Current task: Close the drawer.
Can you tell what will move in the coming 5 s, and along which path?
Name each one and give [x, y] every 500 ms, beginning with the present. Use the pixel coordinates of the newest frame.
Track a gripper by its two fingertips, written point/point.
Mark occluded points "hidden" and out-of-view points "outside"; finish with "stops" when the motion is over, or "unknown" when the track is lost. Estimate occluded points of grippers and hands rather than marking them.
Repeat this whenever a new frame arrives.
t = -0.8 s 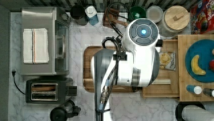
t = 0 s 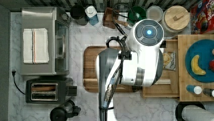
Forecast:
wooden drawer with black handle: [160, 69] [160, 69] [160, 69] [160, 69] [160, 69] [160, 69] [160, 69] [160, 69] [164, 69] [172, 69] [185, 68]
bag of potato chips: [161, 60] [161, 60] [161, 60] [161, 60] [161, 60] [161, 60] [161, 60] [161, 60] [165, 60] [173, 60] hidden
pale butter stick: [161, 82] [161, 82] [161, 82] [161, 82] [161, 82] [161, 82] [161, 82] [161, 82] [165, 82] [173, 82] hidden
gripper: [133, 53]/[129, 49] [134, 56]/[120, 48] [127, 58]/[112, 55] [118, 59]/[113, 58] [120, 59]/[117, 59] [119, 61]/[116, 61] [121, 63]/[119, 63] [131, 65]/[129, 65] [137, 67]/[135, 67] [145, 67]/[142, 68] [158, 65]/[156, 66]

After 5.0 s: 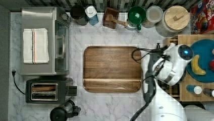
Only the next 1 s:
wooden drawer with black handle: [185, 68] [194, 68] [194, 68]
gripper: [158, 65]/[156, 66] [168, 66]/[166, 66] [169, 66]/[166, 66]

